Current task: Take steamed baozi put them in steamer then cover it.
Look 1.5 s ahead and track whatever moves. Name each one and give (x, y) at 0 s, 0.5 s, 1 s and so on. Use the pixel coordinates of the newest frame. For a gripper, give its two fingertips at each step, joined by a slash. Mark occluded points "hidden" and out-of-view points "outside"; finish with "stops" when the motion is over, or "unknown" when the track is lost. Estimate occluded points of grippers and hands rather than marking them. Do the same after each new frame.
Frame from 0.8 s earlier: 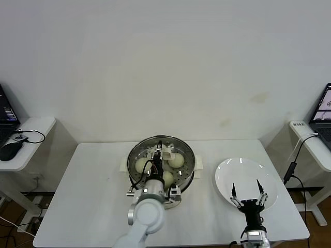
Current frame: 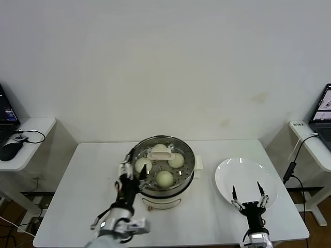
left gripper: (133, 148)/(145, 164) (97, 167)/(122, 175) (85, 181)/(109, 182) (83, 188)/(107, 189)
right gripper: (234, 185)/(258, 181) (238, 190)/(262, 185) (241, 196)/(264, 191) (237, 200)/(260, 195)

